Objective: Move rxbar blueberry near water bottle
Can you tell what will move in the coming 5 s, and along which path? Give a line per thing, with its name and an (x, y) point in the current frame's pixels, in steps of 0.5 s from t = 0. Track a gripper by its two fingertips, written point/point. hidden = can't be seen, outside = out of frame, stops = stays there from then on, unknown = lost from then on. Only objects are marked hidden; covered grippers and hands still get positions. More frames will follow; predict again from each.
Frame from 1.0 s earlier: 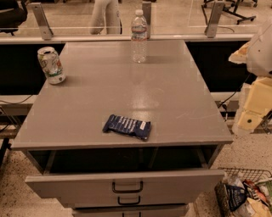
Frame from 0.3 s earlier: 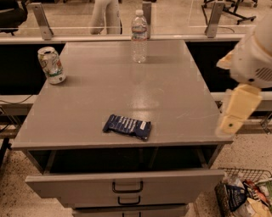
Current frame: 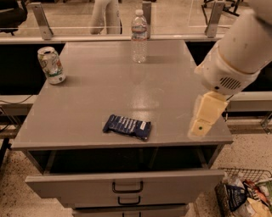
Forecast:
dark blue rxbar blueberry: (127, 127) (127, 127) (127, 127) (127, 127) (127, 127) (127, 128) (126, 129) (127, 127) (130, 122) (138, 104) (138, 103)
robot gripper: (195, 137)/(196, 71) (166, 139)/(172, 77) (145, 144)/(155, 84) (133, 149)/(144, 92) (126, 151)/(136, 97) (125, 146)/(133, 106) (124, 141)/(129, 114) (125, 136)/(128, 118) (128, 131)/(131, 113) (136, 112)/(139, 96) (136, 112)/(139, 95)

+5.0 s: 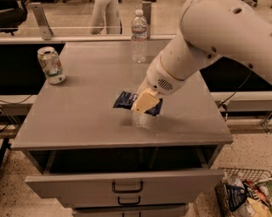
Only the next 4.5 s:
dark blue rxbar blueberry: (138, 103) (140, 89) (142, 74) (148, 71) (153, 69) (155, 67) stops
robot gripper: (136, 112)/(139, 95) (138, 97)/(141, 83) (140, 81)/(144, 69) (145, 78)/(149, 66) (151, 75)/(155, 63) (152, 73)/(156, 62) (153, 72)/(156, 61) (151, 74)/(157, 59) (146, 80)/(158, 53) (151, 80)/(168, 50)

